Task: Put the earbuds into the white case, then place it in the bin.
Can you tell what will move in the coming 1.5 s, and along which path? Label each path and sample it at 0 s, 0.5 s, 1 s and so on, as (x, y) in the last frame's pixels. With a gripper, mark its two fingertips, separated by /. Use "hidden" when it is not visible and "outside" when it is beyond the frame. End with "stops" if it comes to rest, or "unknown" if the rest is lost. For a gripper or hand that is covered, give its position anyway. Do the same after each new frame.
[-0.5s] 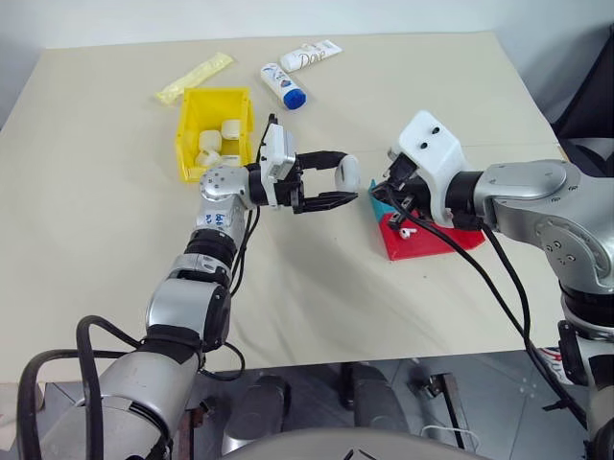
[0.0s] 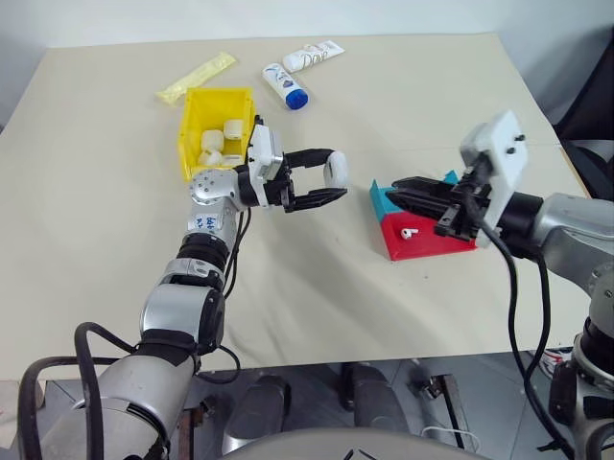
white earbud case: (336, 171) (271, 121) (231, 119) (229, 140)
left gripper: (336, 152)/(347, 191) (263, 109)/(288, 136) (218, 112)/(252, 119) (205, 130)/(237, 153)
right gripper: (391, 184)/(385, 194) (411, 186)/(396, 219) (417, 185)/(399, 226) (424, 204)/(410, 245)

